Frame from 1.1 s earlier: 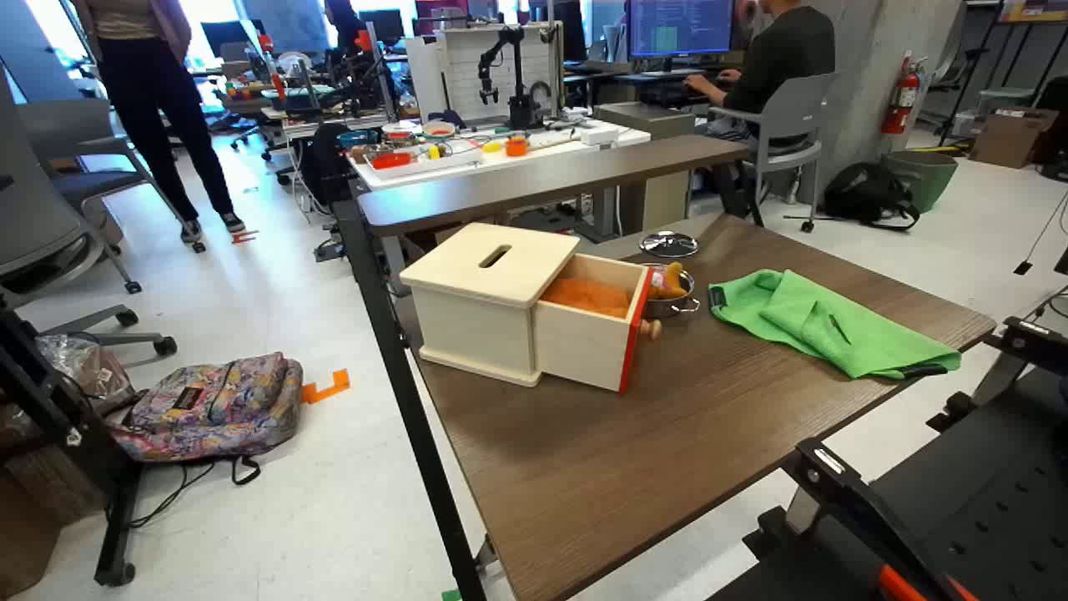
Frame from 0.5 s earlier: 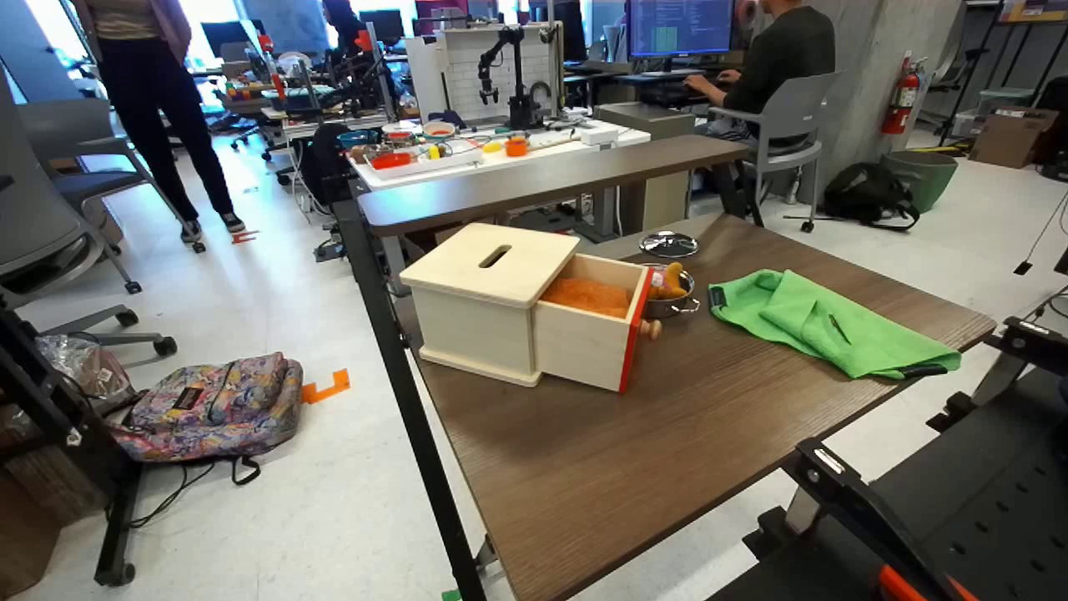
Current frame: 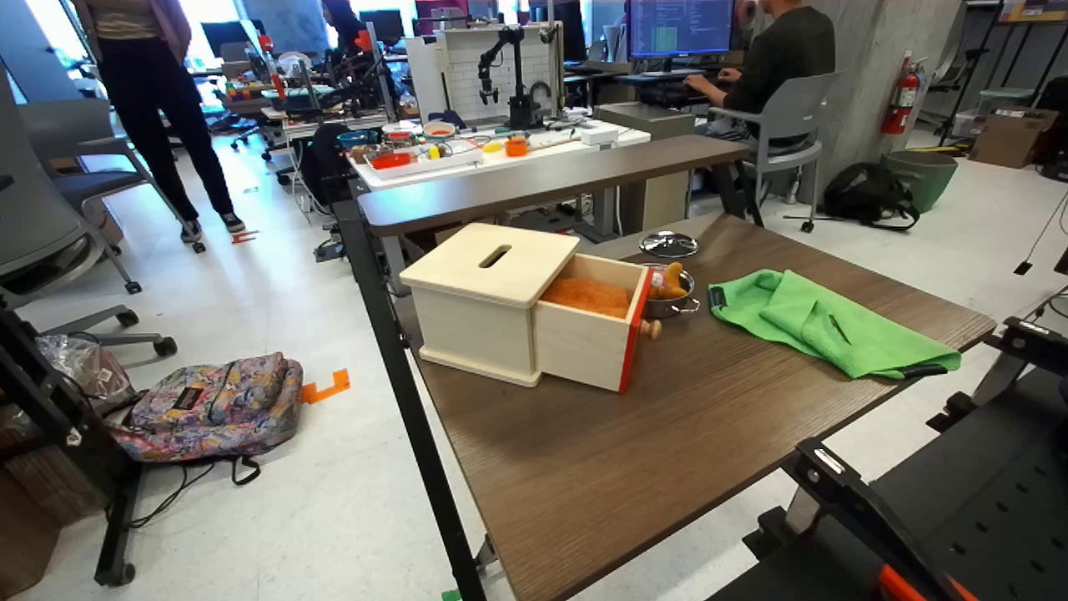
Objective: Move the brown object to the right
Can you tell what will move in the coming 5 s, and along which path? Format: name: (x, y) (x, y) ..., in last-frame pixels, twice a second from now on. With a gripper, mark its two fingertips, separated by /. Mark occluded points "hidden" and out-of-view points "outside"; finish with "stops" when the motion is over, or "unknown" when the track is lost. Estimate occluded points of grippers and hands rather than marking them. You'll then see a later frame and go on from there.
brown plush toy: (667, 282) (667, 282) (667, 282) (667, 282) (667, 282) (667, 282) (668, 283) (669, 284) (669, 284) (668, 261) (667, 230)
gripper: outside outside outside (723, 53)/(633, 41) (729, 162)/(653, 159) (735, 229)/(663, 230) (722, 263)/(654, 266) (697, 276)/(656, 278) (672, 278)/(670, 278) (667, 272)/(666, 272) (657, 225)/(656, 225)

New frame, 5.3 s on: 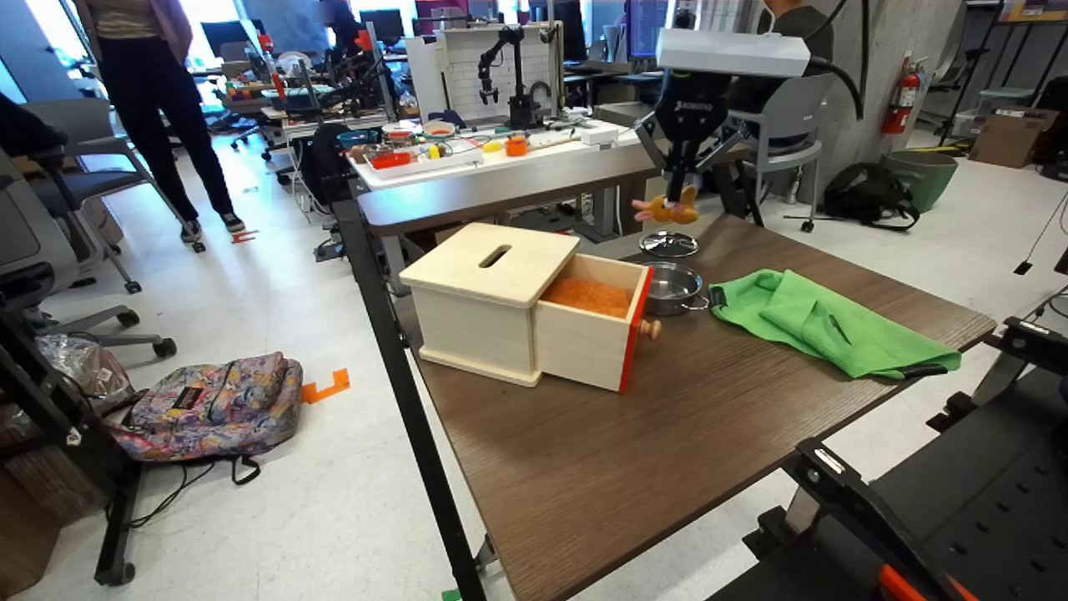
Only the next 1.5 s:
brown plush toy: (666, 209) (693, 233) (710, 251) (713, 257)
gripper: (674, 199)/(674, 199) (708, 213)/(708, 213) (717, 249)/(717, 249) (727, 226)/(696, 223)

